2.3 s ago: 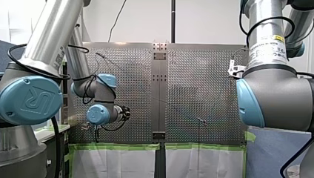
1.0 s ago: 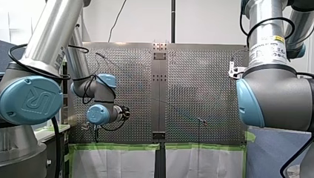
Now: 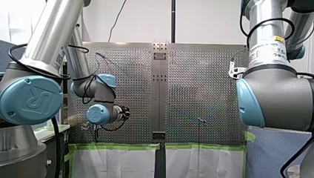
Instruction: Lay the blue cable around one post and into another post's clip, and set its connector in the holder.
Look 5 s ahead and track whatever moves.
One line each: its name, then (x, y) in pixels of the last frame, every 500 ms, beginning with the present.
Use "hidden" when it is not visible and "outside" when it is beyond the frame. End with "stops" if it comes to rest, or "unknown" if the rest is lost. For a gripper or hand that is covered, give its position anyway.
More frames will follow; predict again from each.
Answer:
robot's right gripper: (234, 75) (233, 75) (234, 75) (235, 75) (235, 75) (236, 75) (238, 75) (240, 75) (245, 77) (251, 75) (241, 66)

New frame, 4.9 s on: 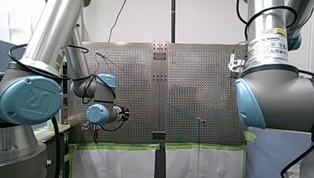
robot's left gripper: (127, 114) (127, 115) (126, 116) (128, 113) (128, 110) (127, 109) (124, 110) (121, 112) stops
robot's right gripper: (245, 67) (233, 65) (221, 79) (207, 88) (192, 97) (179, 98) (170, 109) (170, 111) (168, 111) (165, 113) (164, 113)

